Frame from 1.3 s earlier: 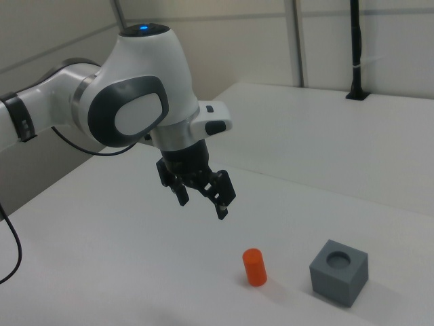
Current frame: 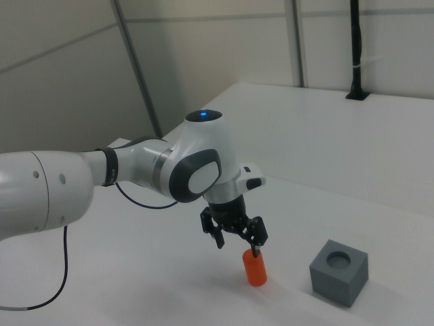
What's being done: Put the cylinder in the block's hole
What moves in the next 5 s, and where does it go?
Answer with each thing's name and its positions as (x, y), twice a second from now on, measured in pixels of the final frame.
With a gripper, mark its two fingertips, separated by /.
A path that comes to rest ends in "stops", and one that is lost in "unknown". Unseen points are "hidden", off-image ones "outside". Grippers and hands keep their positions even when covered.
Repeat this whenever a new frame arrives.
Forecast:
orange cylinder: (255, 267) (255, 266) (255, 266) (255, 266) (285, 255) (316, 244) (323, 248) (329, 251) (334, 253) stops
gripper: (256, 255)/(223, 247) (264, 257)/(231, 250) (267, 264)/(236, 258) (262, 263)/(245, 260) (281, 240)/(263, 235) (325, 243)/(306, 235) (346, 247)/(326, 238) (344, 250)/(325, 242) (340, 255)/(320, 247) (344, 238)/(307, 225) (289, 216)/(253, 203)

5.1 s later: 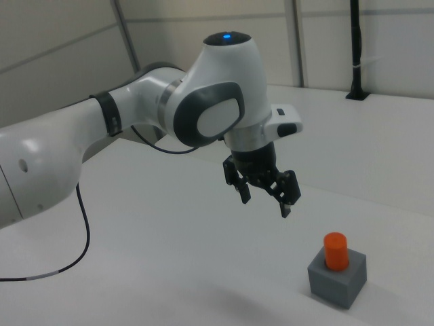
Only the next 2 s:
gripper: (286, 214)/(249, 202) (280, 215)/(243, 202) (277, 215)/(240, 203) stops

